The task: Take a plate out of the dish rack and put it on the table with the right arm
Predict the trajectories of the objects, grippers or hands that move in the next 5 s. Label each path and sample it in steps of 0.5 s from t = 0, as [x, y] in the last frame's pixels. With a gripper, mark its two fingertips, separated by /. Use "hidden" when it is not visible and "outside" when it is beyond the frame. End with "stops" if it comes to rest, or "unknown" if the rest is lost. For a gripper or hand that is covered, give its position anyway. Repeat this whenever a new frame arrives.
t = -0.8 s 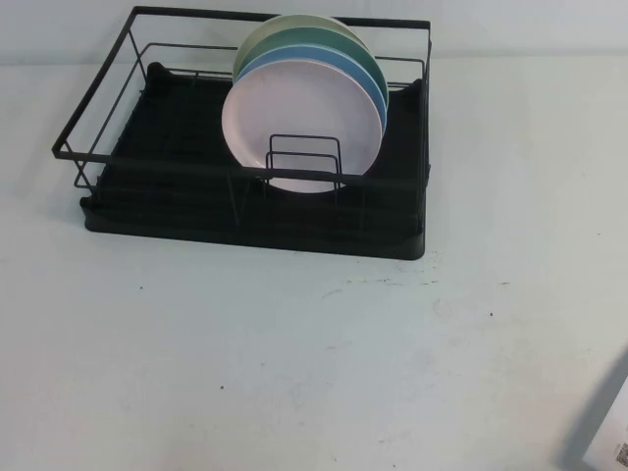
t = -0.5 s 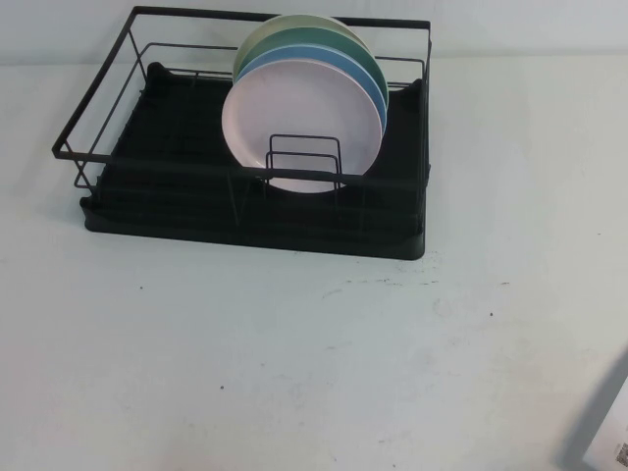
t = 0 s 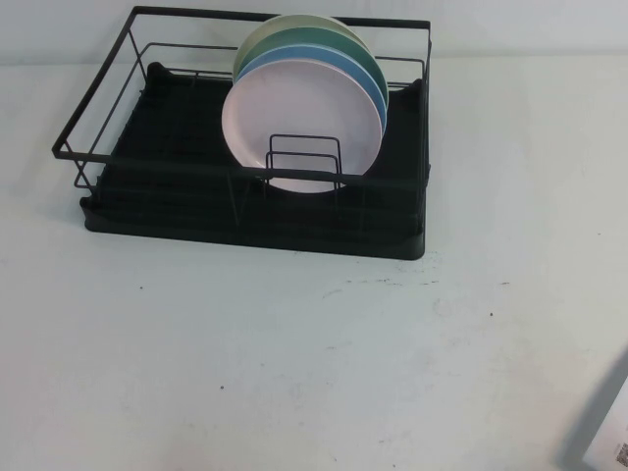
pink plate: [302, 126] [302, 126] [302, 126] [302, 126] [302, 126] [302, 126] [302, 126] [303, 127] [304, 117] [310, 123] [325, 183]
black robot gripper: outside outside outside outside [395, 93]/[393, 79] [339, 78]/[347, 58] [332, 85]/[347, 61] [333, 94]/[348, 74] [337, 84]/[350, 69] [352, 90]/[363, 80] [377, 161]/[387, 151]

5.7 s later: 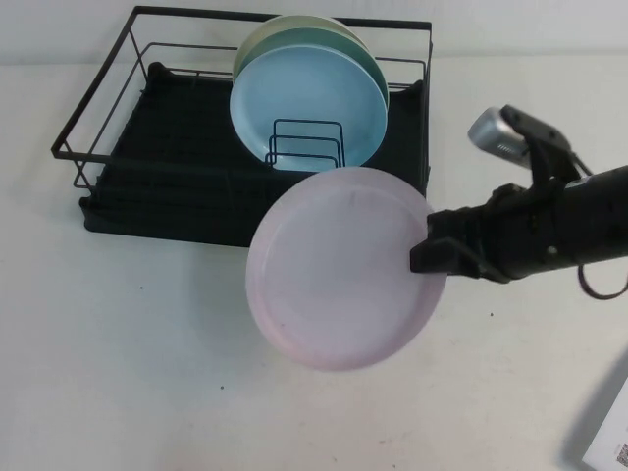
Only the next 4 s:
pink plate: [346, 268] [329, 306] [325, 315] stops
black robot gripper: [412, 260]/[420, 251] [386, 302]/[394, 294] [385, 296]/[395, 300] [409, 259]/[412, 249] [577, 301]/[584, 290] outside outside outside outside

